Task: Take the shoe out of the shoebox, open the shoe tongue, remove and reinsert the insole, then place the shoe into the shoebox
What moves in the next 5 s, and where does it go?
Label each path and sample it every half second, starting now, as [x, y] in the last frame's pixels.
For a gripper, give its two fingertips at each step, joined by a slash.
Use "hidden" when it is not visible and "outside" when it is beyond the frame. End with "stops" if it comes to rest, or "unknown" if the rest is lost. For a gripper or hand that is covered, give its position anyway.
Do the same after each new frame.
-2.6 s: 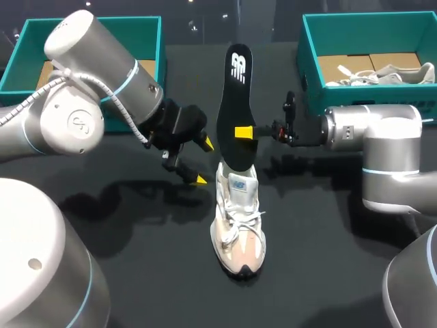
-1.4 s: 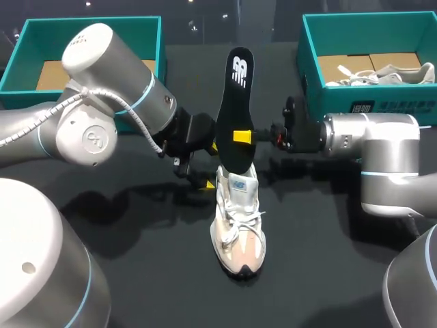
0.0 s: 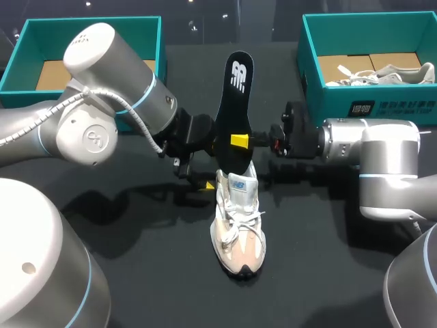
black insole with white logo: [235, 118] [237, 128] [238, 139] [236, 146] [235, 150] [234, 152] [233, 150] [234, 150] [234, 150] [238, 167] [238, 171]
robot's right gripper: [231, 141]/[230, 140] [233, 151]/[233, 150] [234, 162]/[234, 161] [234, 170]/[234, 169] [233, 176]/[233, 175] [231, 177]/[230, 174] [228, 172]/[227, 168] [227, 163]/[225, 158] [226, 148]/[225, 148] [231, 167]/[231, 167] [228, 171]/[228, 169]

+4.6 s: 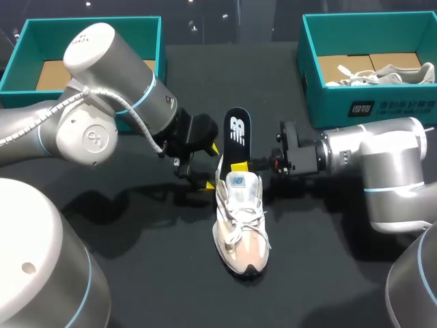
black insole with white logo: [238, 170] [238, 171] [238, 177] [238, 185] [238, 190] [239, 193] [239, 200] [240, 207] [240, 213] stops
robot's right gripper: [231, 170]/[231, 170] [227, 168]/[227, 165] [228, 153]/[229, 151] [228, 172]/[229, 171] [229, 162]/[229, 158] [230, 158]/[230, 157] [229, 163]/[230, 161] [231, 159]/[231, 158] [229, 165]/[230, 163] [233, 159]/[234, 159] [236, 160]/[239, 158]

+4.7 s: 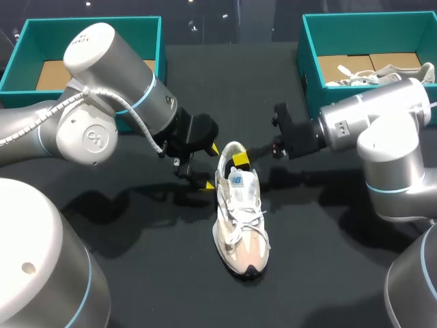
robot's left gripper: [214, 159]/[210, 189] [213, 156]/[207, 186] [186, 143]/[176, 172] [155, 126]/[139, 154] [150, 117]/[131, 144] [132, 101]/[107, 126] stops
robot's right gripper: [233, 163]/[233, 162] [244, 157]/[247, 155] [269, 146]/[274, 145] [285, 130]/[286, 130] [283, 130]/[283, 130] [260, 142]/[260, 142] [246, 146]/[246, 146] [236, 150]/[236, 150] [233, 161]/[233, 161] [244, 165]/[244, 165] [245, 176]/[245, 176]

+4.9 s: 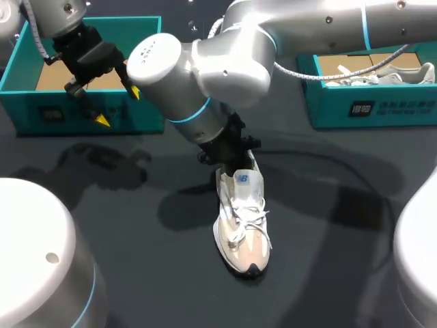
robot's right gripper: [247, 176]/[247, 176] [248, 170]/[248, 170] [252, 181]/[252, 181] [248, 171]/[248, 171] [245, 180]/[245, 180] [236, 170]/[236, 170] [239, 182]/[239, 182] [240, 181]/[240, 181] [233, 182]/[245, 180] [222, 186]/[245, 183] [217, 187]/[253, 183]

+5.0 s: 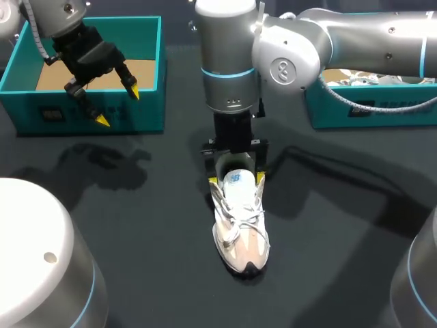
robot's right gripper: [217, 187]/[253, 183] [220, 189]/[257, 184] [221, 188]/[258, 183] [222, 188]/[259, 182] [219, 189]/[255, 180] [226, 190]/[255, 184] [224, 196]/[257, 189] [231, 208]/[259, 204] [242, 200]/[250, 198] [235, 188]/[244, 186] [235, 177]/[245, 172]

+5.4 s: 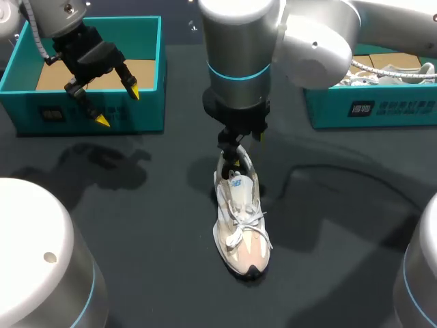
white and peach sneaker: [241, 213] [241, 213] [241, 213] [241, 213] [241, 213] [241, 211] [241, 211] [239, 210] [248, 193] [264, 166] [280, 140]
black insole with white logo: [241, 215] [241, 215] [241, 215] [241, 215] [241, 215] [241, 214] [241, 214] [239, 213] [248, 196] [264, 170] [280, 145]
robot's right gripper: [236, 163]/[253, 145] [242, 166]/[248, 134] [239, 165]/[237, 131] [237, 167]/[232, 136] [238, 169]/[235, 140] [236, 166]/[235, 152] [236, 173]/[235, 151] [233, 165]/[233, 156] [239, 147]/[240, 143] [255, 124]/[255, 120] [275, 98]/[276, 93]

